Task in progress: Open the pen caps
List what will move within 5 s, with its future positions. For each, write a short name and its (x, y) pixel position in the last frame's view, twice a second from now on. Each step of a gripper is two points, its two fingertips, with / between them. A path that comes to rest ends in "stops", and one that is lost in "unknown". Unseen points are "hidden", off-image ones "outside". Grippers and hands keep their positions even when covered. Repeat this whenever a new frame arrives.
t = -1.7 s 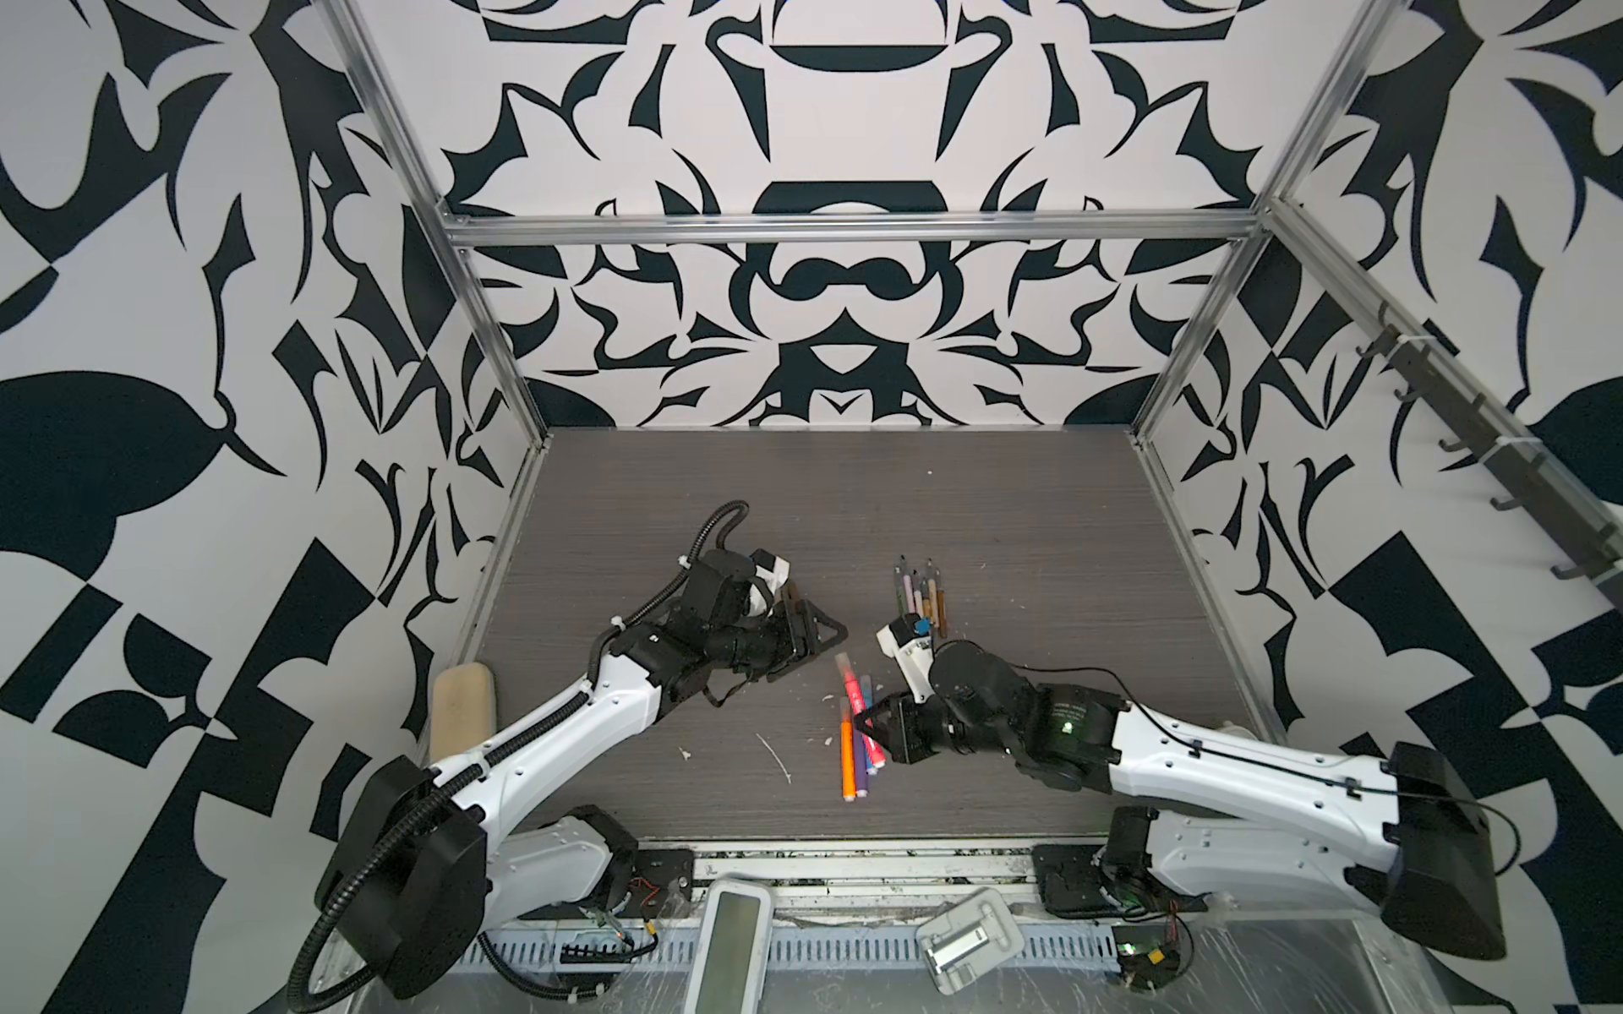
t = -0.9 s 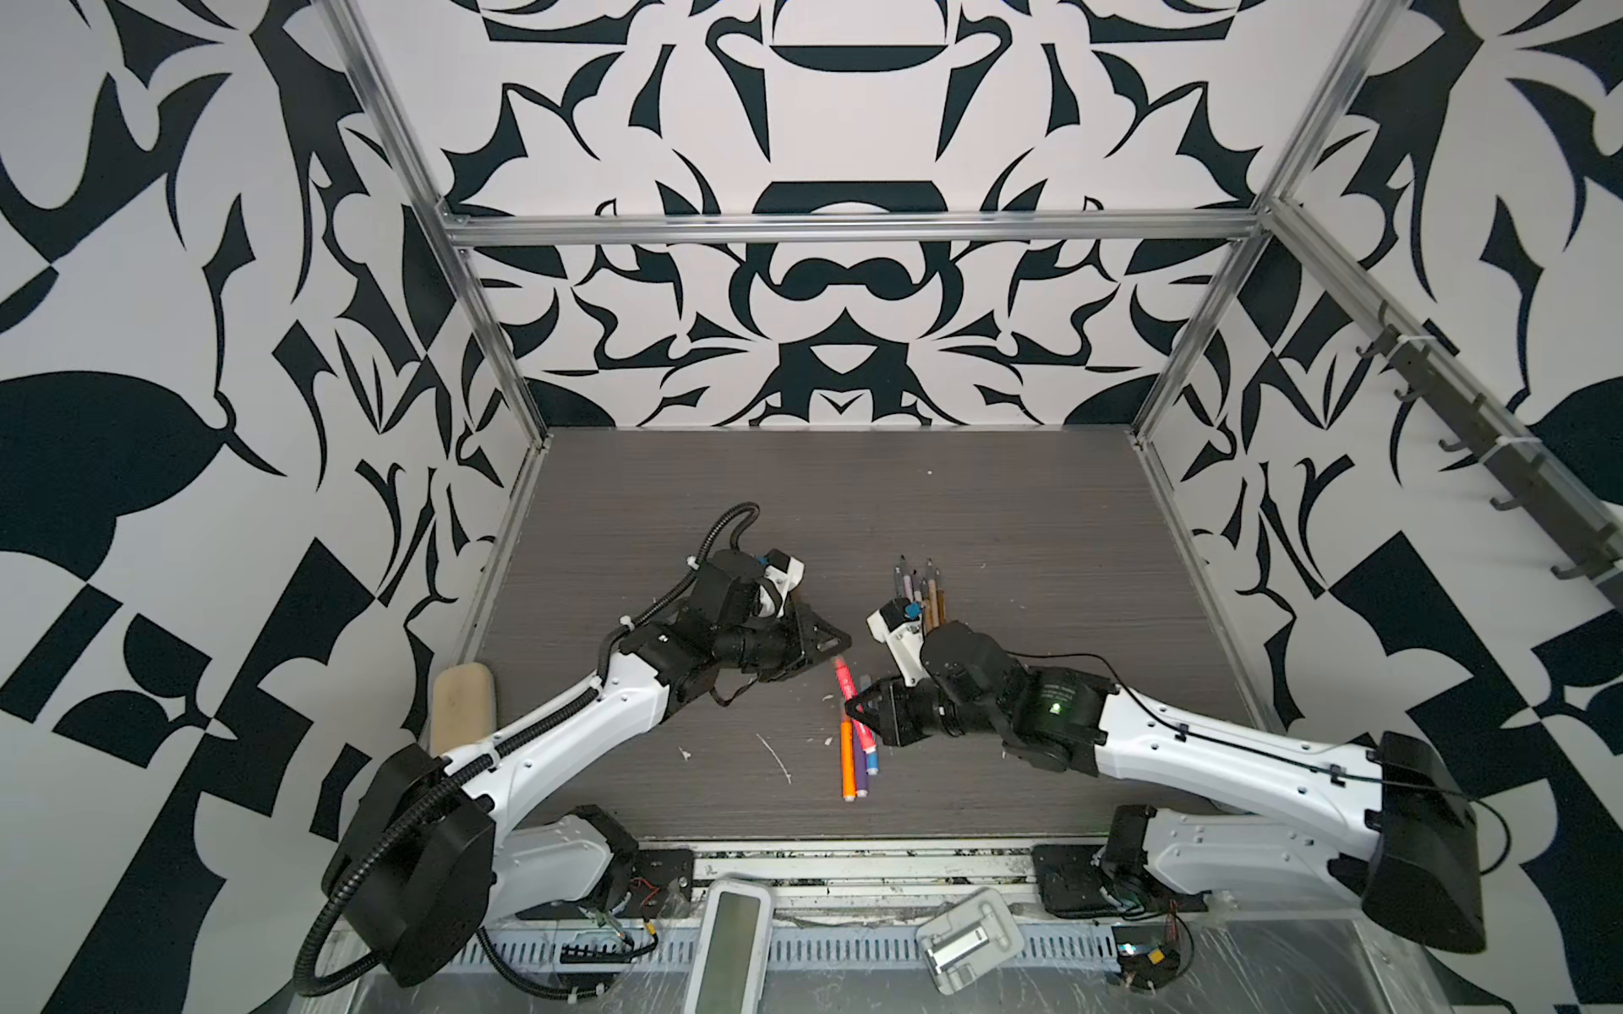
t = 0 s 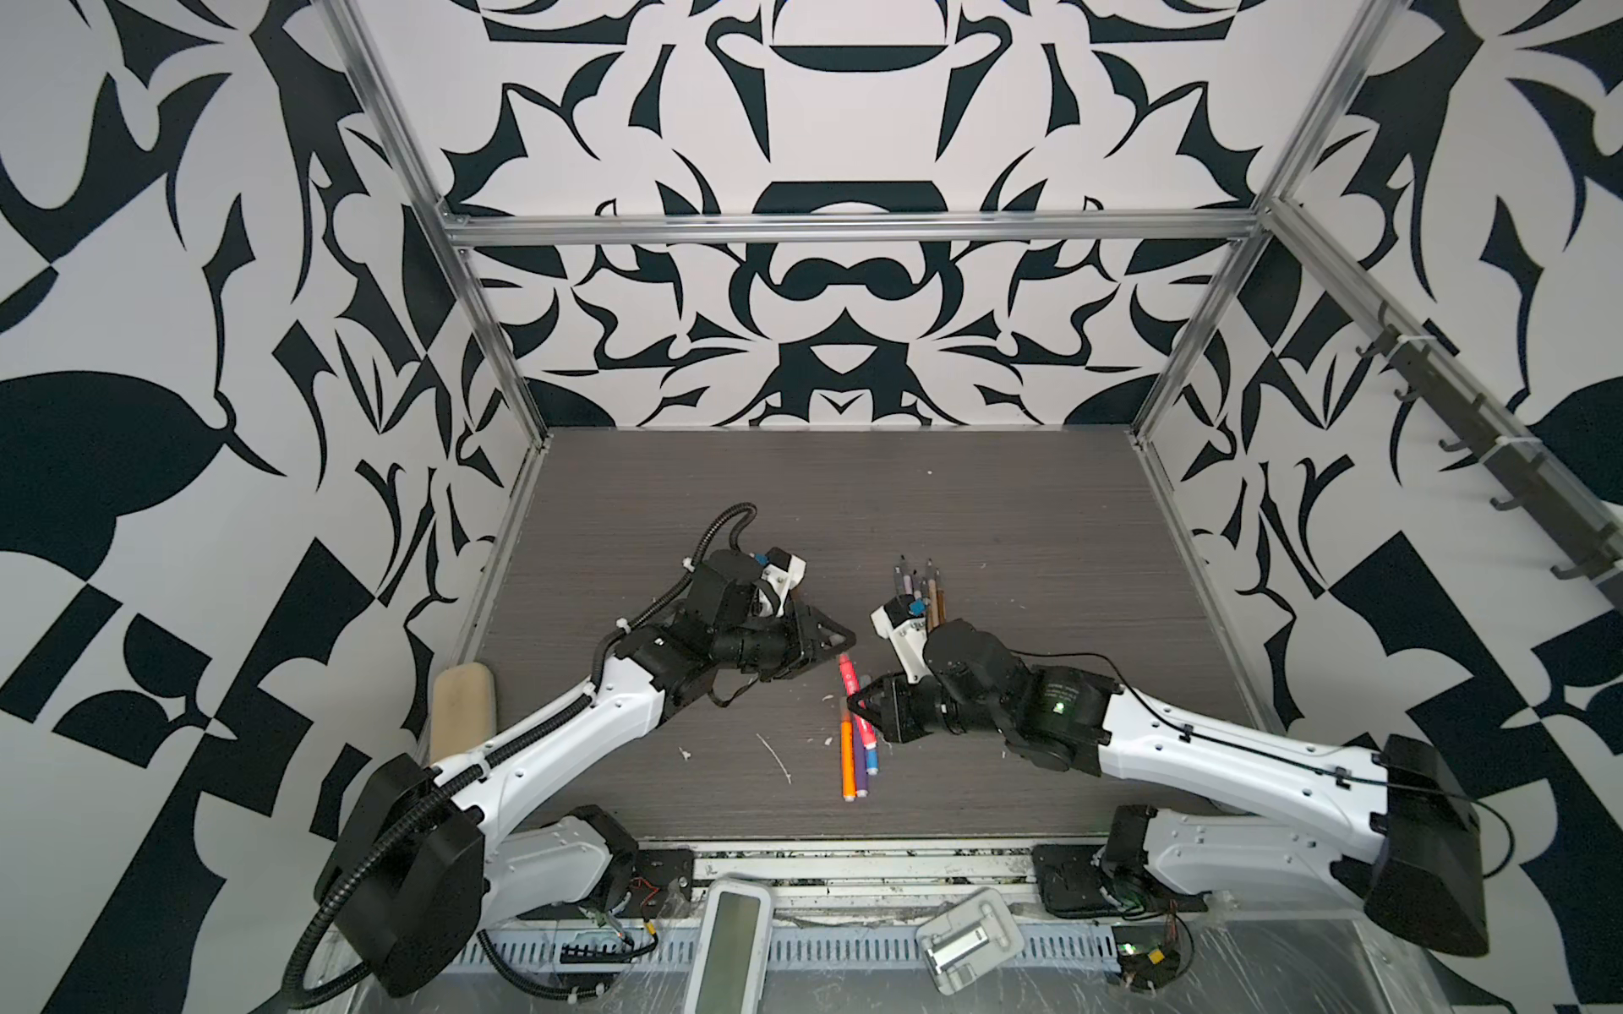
pink marker: (860, 700) (860, 700) (860, 700) (863, 717) (889, 768) (942, 727) (970, 722) stops
translucent pink cap: (844, 651) (844, 651) (844, 651) (822, 618) (729, 502) (726, 576) (731, 593) (733, 604) stops
robot's left gripper: (845, 648)/(857, 641) (851, 648)/(853, 647) (851, 651)/(856, 648) (849, 653)/(854, 650) (737, 504)/(744, 501) (721, 581)/(729, 577) (726, 597)/(733, 594) (730, 617)/(737, 613) (719, 615)/(740, 600) (723, 614)/(745, 596) (731, 613)/(752, 595)
robot's right gripper: (850, 702)/(856, 701) (851, 700)/(856, 699) (852, 693)/(865, 690) (846, 697)/(850, 696) (878, 771)/(883, 769) (940, 727)/(946, 727) (964, 724)/(969, 724) stops

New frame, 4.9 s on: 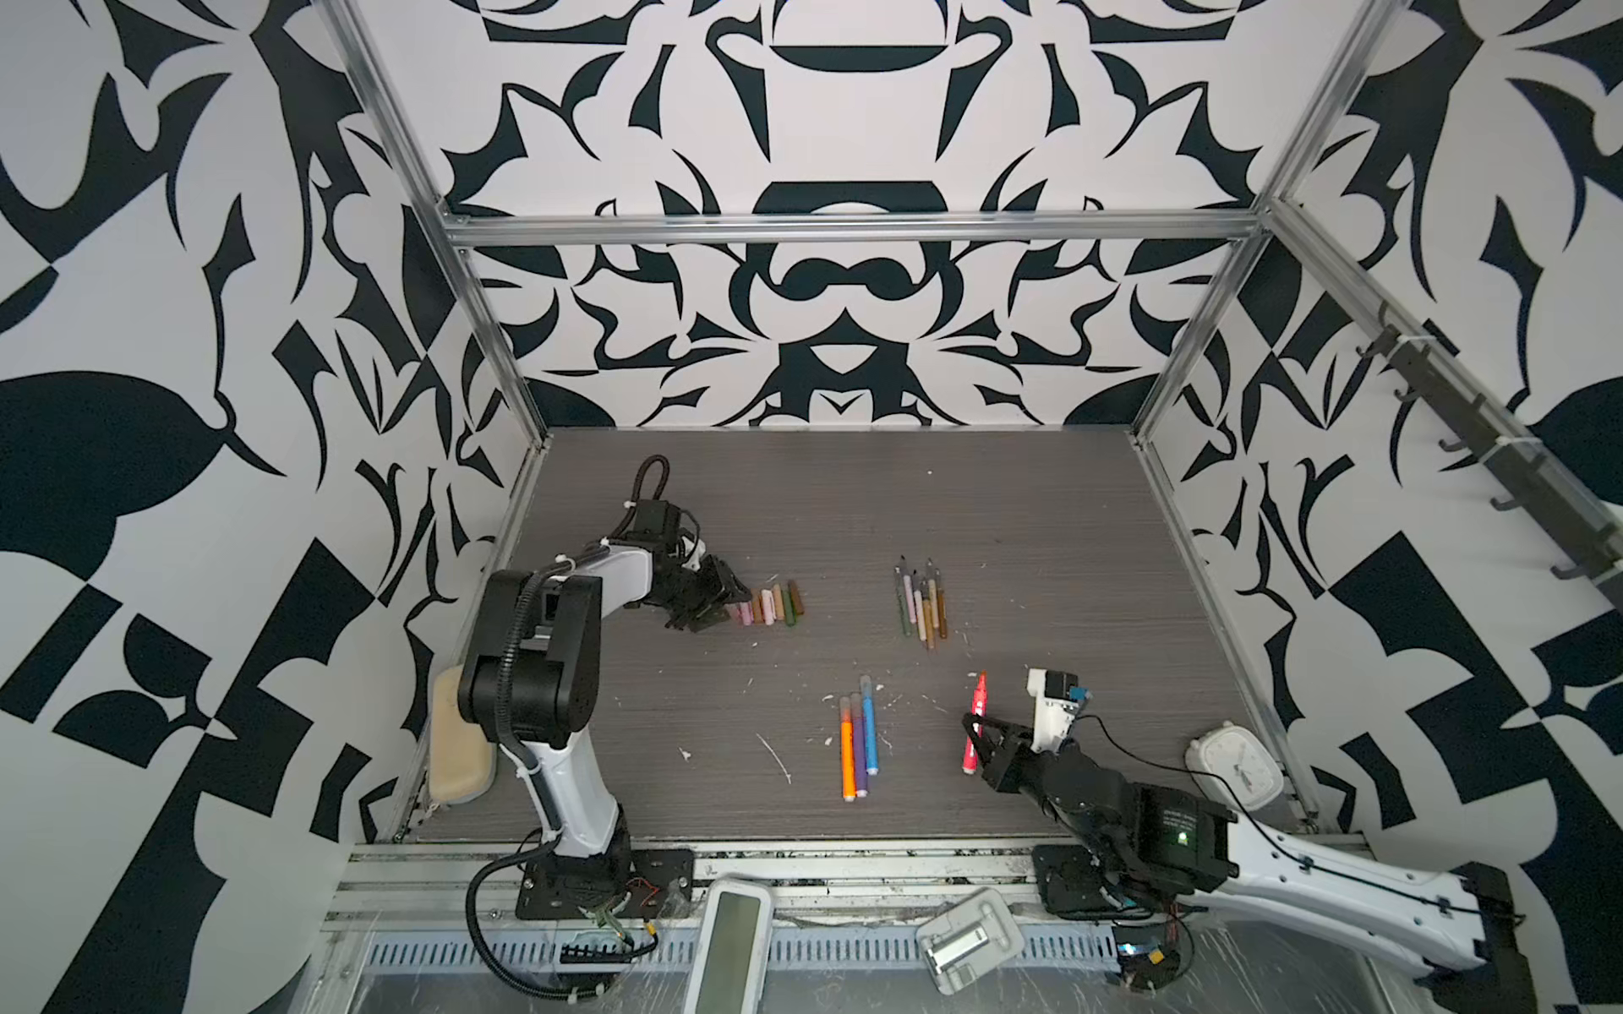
pink marker: (976, 722) (976, 722) (992, 711) (995, 663) (964, 614) (956, 603) stops
robot's left gripper: (729, 613)/(751, 595) (733, 611)/(754, 593) (719, 603)/(742, 585) (681, 604)/(715, 594) (669, 640)/(705, 629) stops
robot's right gripper: (965, 722)/(970, 723) (965, 723)/(970, 724) (978, 713)/(983, 714) (986, 660)/(991, 663) (954, 611)/(959, 613) (940, 595)/(956, 603) stops

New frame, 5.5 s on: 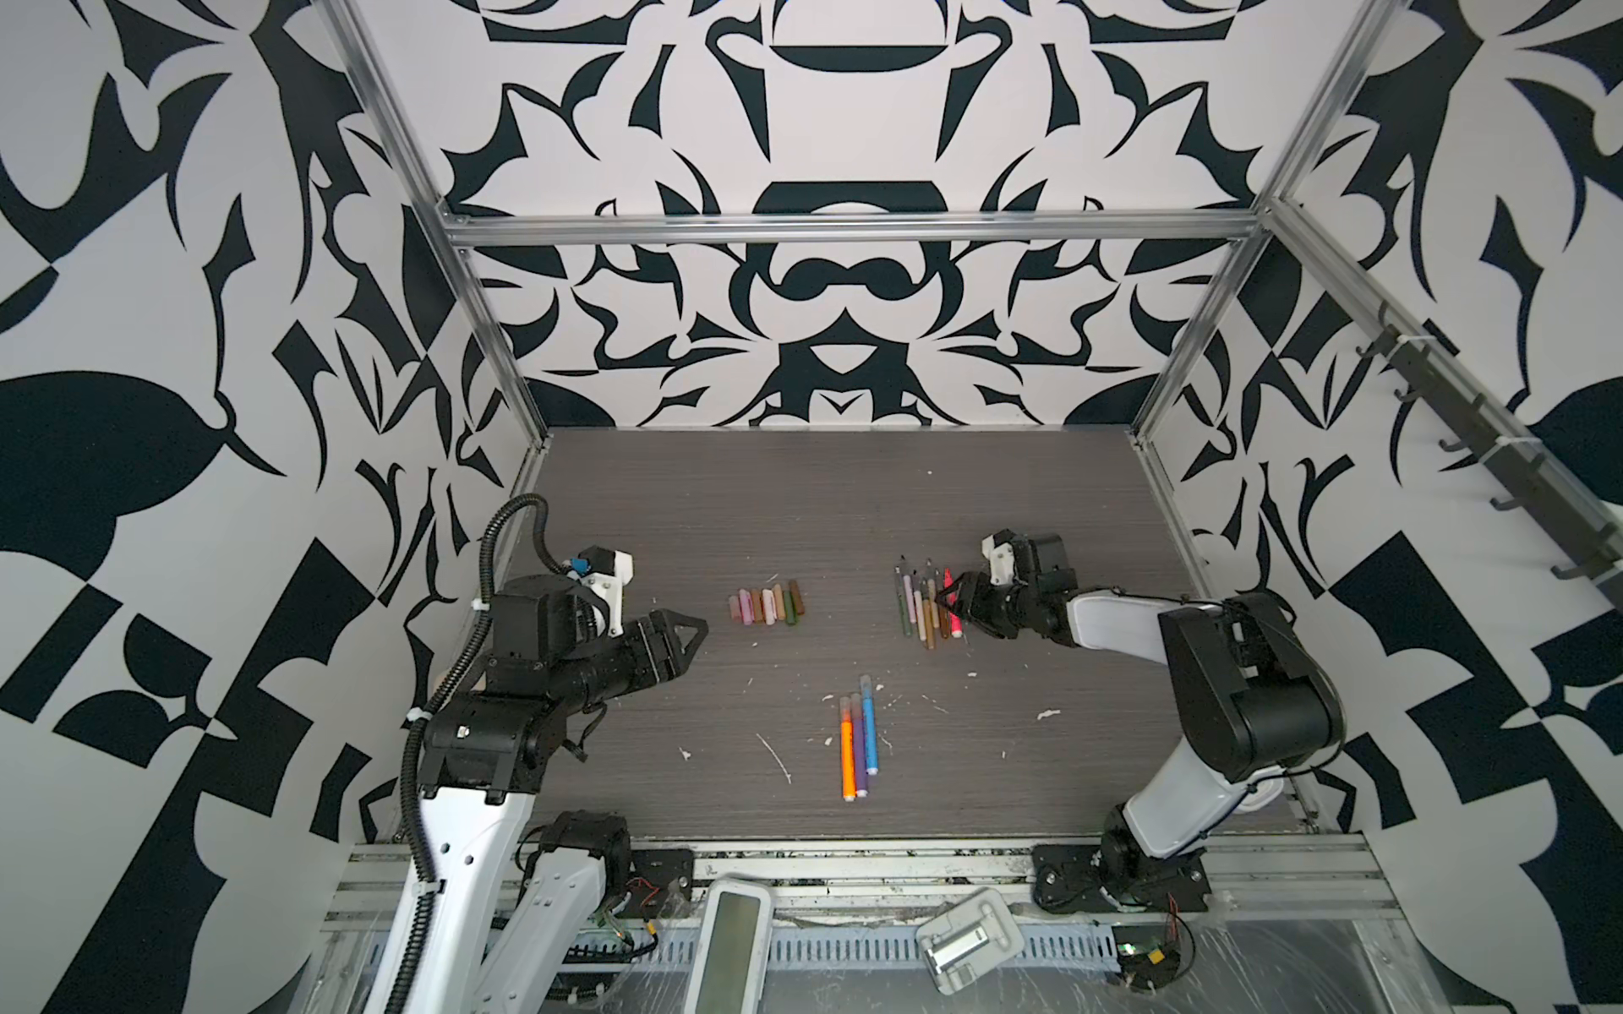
blue marker: (870, 725) (870, 725) (870, 725) (870, 725) (870, 725) (870, 725) hidden hidden hidden (852, 654) hidden
purple marker: (860, 748) (860, 748) (860, 748) (860, 748) (860, 748) (860, 748) (860, 748) (860, 748) (860, 735) (851, 693) (846, 670)
orange marker: (847, 750) (847, 750) (847, 750) (847, 750) (847, 750) (847, 750) (847, 750) (847, 750) (847, 737) (838, 695) (833, 673)
robot's right gripper: (935, 599)/(956, 611) (934, 600)/(955, 611) (934, 600)/(954, 611) (933, 600)/(954, 611) (956, 611)/(983, 626) (913, 656)/(943, 656) (850, 731)/(876, 725) (834, 741)/(876, 732) (843, 727)/(875, 723) (831, 677)/(861, 674) (828, 668)/(871, 661)

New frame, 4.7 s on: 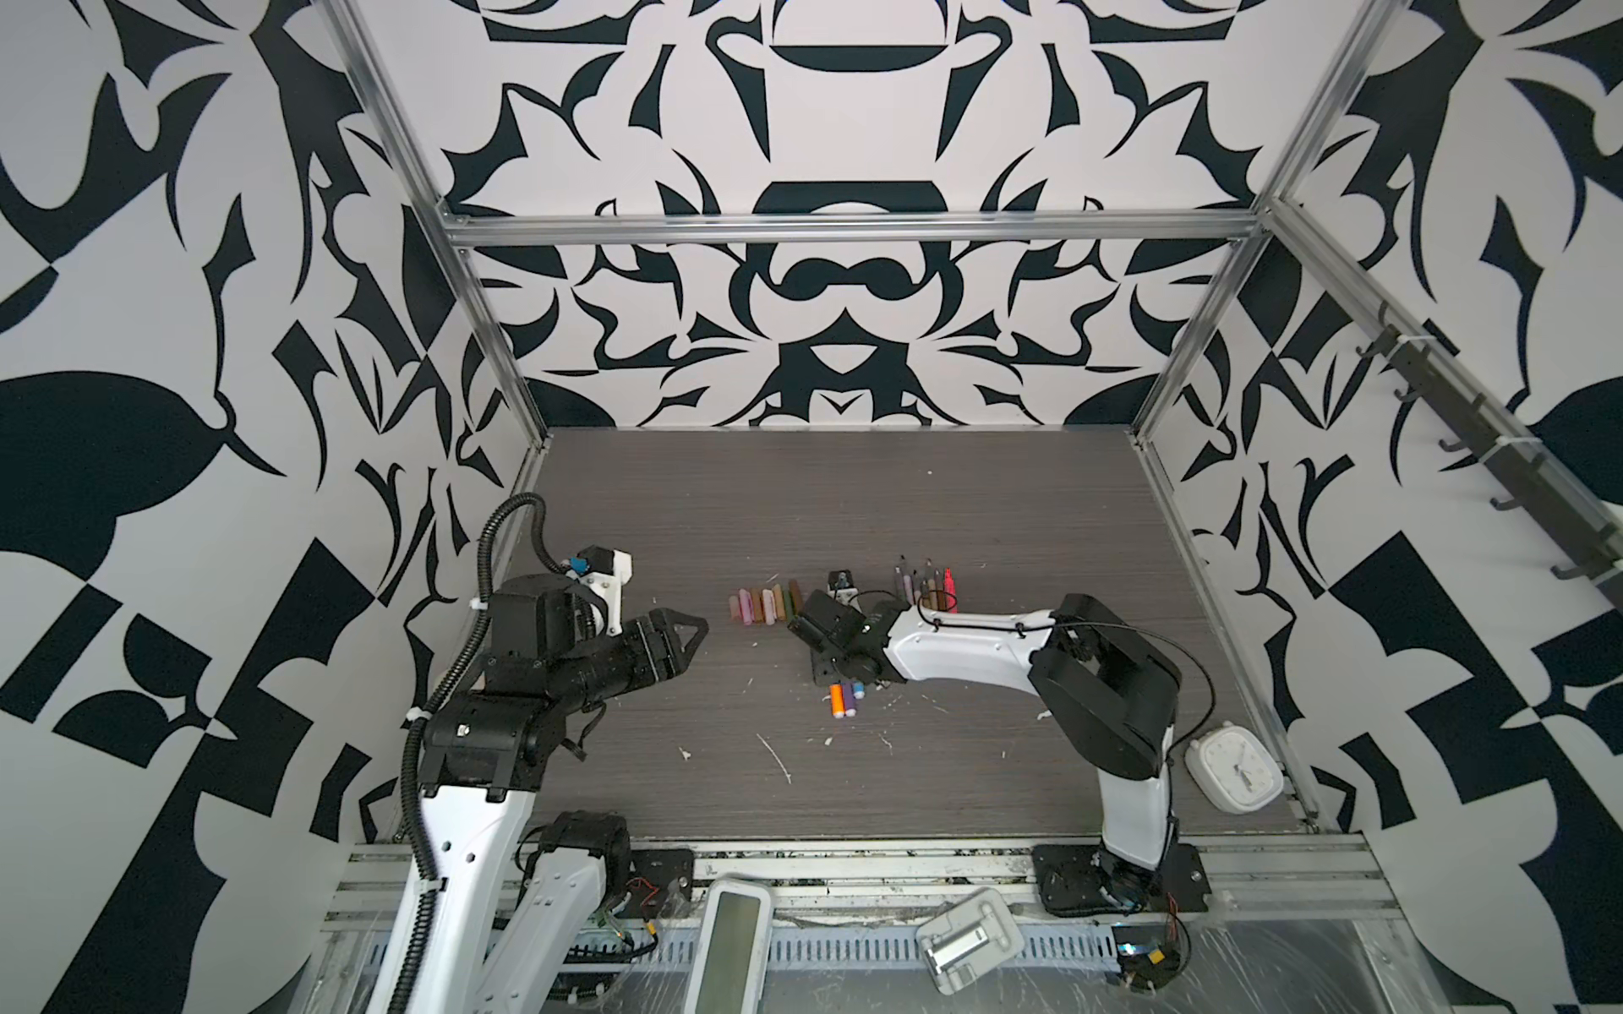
blue marker: (852, 654) hidden hidden hidden (875, 659) (873, 680) (874, 694) stops
robot's left gripper: (668, 639)/(706, 625) (668, 639)/(706, 626) (668, 639)/(706, 626) (668, 639)/(706, 626) (669, 639)/(707, 625) (755, 661)/(786, 646) (823, 647)/(855, 635) (846, 651)/(875, 641) (870, 642)/(877, 640) stops
robot's right gripper: (823, 660)/(859, 656) (851, 674)/(885, 670) (862, 684)/(885, 681) (860, 677)/(880, 674) (870, 671)/(878, 669) (883, 727)/(889, 725) (878, 718)/(883, 716) stops

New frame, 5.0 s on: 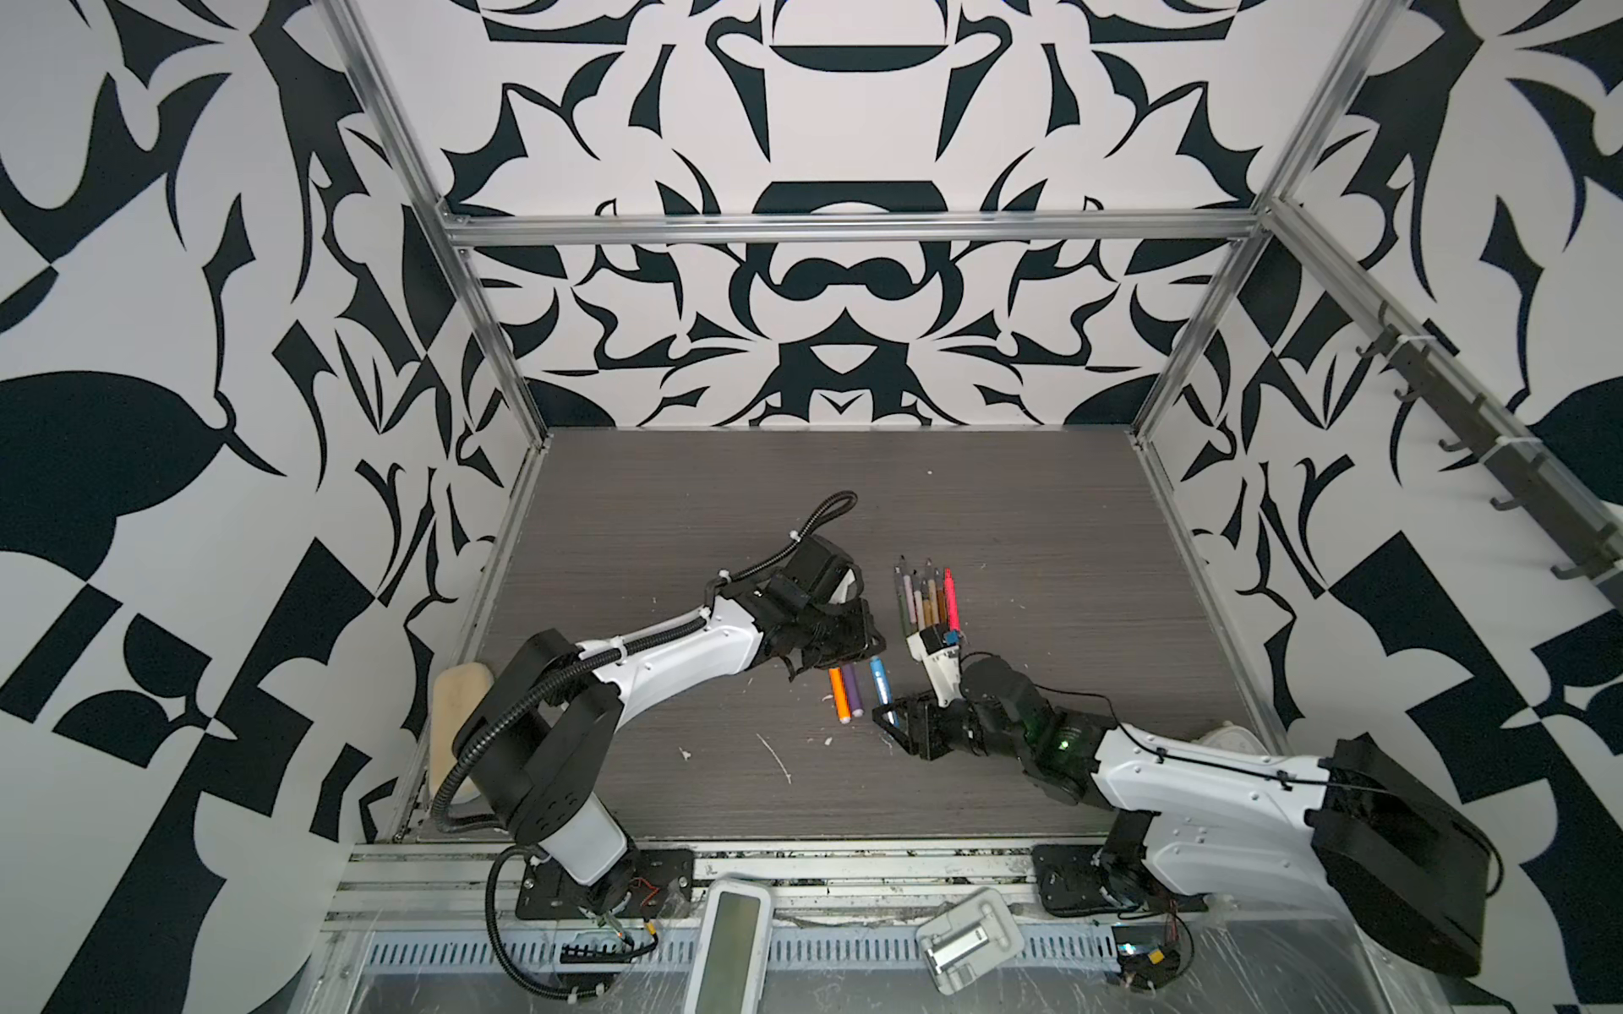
blue marker: (885, 692) (887, 692) (890, 696) (893, 702) (894, 704) (895, 707) (895, 707) (895, 707) (896, 706) (927, 681) (1002, 621)
translucent blue cap: (875, 649) (810, 546) (749, 530) (715, 603) (718, 611) stops
robot's left gripper: (877, 649)/(885, 647) (882, 664)/(890, 662) (735, 497)/(742, 493) (707, 609)/(715, 605) (713, 615)/(721, 610) (718, 614)/(730, 606) (720, 614)/(733, 604) (723, 612)/(736, 603) (715, 613)/(728, 603) (695, 569)/(713, 557) (663, 611)/(687, 605)
robot's right gripper: (874, 715)/(892, 709) (875, 719)/(880, 717) (875, 711)/(881, 710) (878, 713)/(884, 712) (879, 715)/(885, 713) (880, 719)/(886, 717) (880, 719)/(886, 717) (880, 718)/(886, 717) (880, 718)/(886, 717) (895, 701)/(901, 701) (996, 622)/(1002, 624)

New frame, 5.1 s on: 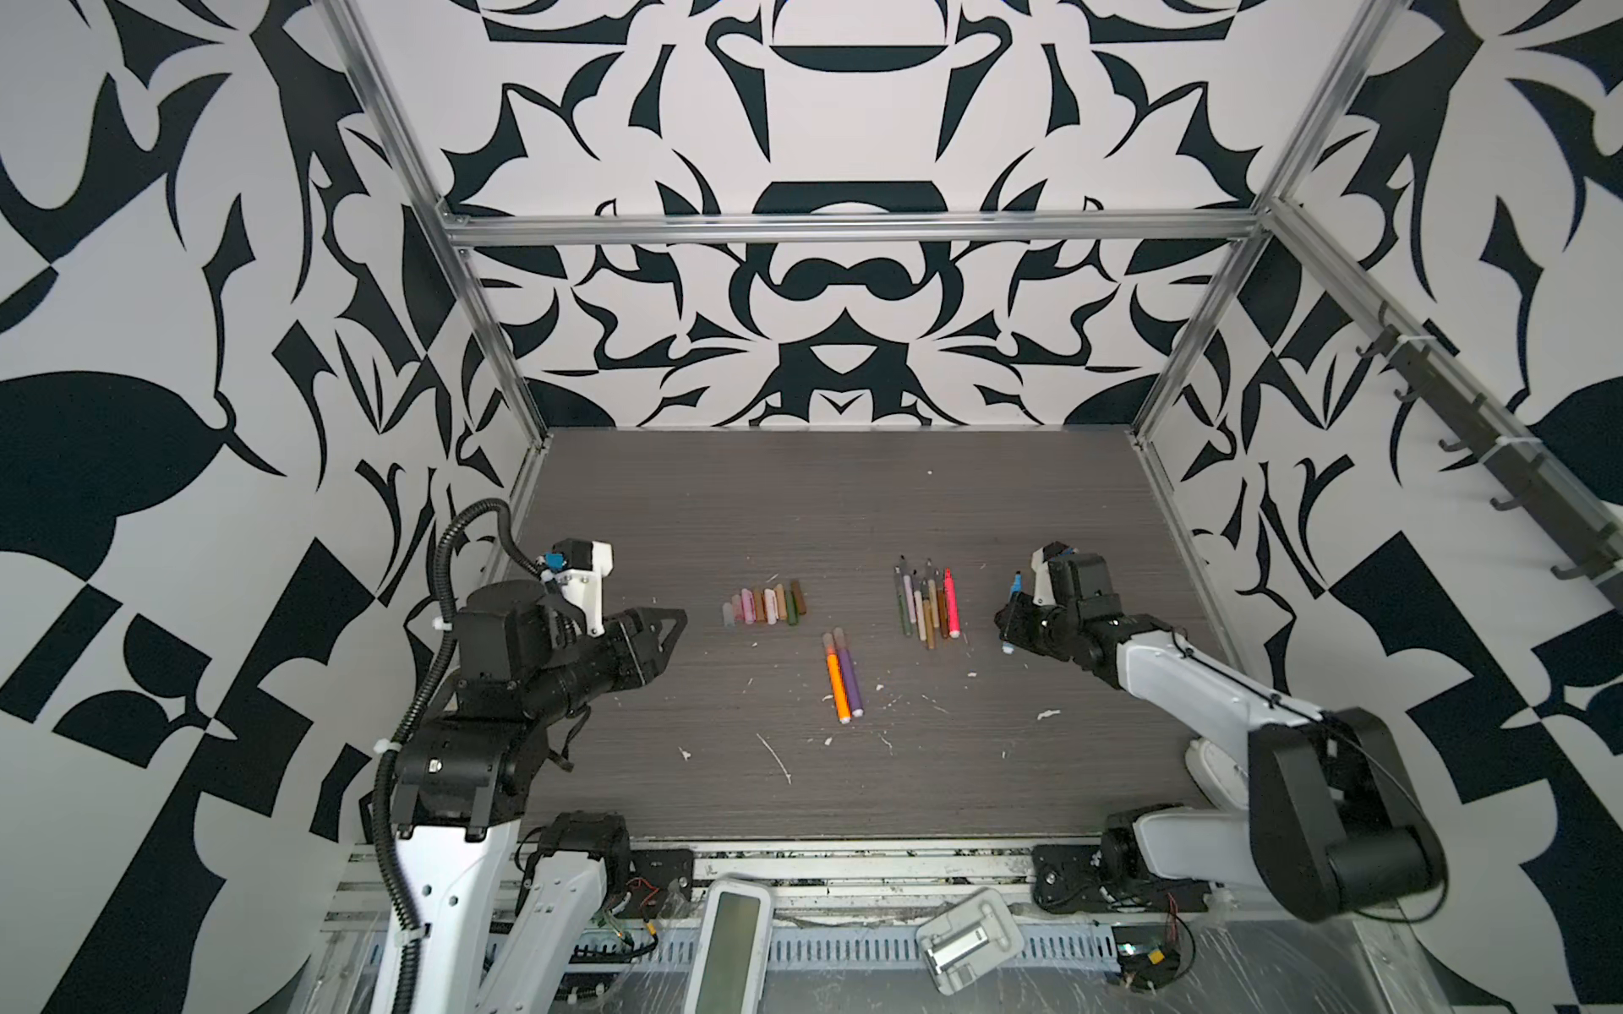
blue marker: (1012, 613) (989, 611) (979, 598) (968, 600) stops
purple marker: (849, 672) (849, 672) (849, 672) (849, 672) (849, 672) (849, 672) (849, 672) hidden (832, 667) (797, 673) (788, 683)
orange marker: (837, 677) (837, 677) (837, 677) (837, 677) (837, 677) (837, 677) (825, 679) (781, 683) (722, 685) (685, 687) (669, 690)
robot's left gripper: (661, 621)/(686, 615) (659, 630)/(684, 623) (659, 630)/(685, 623) (659, 631)/(685, 623) (659, 631)/(685, 623) (658, 631)/(685, 623) (657, 631)/(684, 623) (656, 631)/(683, 624) (702, 652)/(728, 631) (754, 654)/(776, 629) (758, 651)/(779, 627)
robot's right gripper: (996, 619)/(1002, 621) (974, 620)/(979, 622) (964, 606)/(969, 609) (960, 603)/(971, 609) (964, 606)/(983, 615) (875, 703)/(894, 699) (843, 701)/(859, 697) (847, 696)/(857, 693) (833, 696)/(840, 694) (806, 700)/(812, 698) (794, 710)/(799, 708)

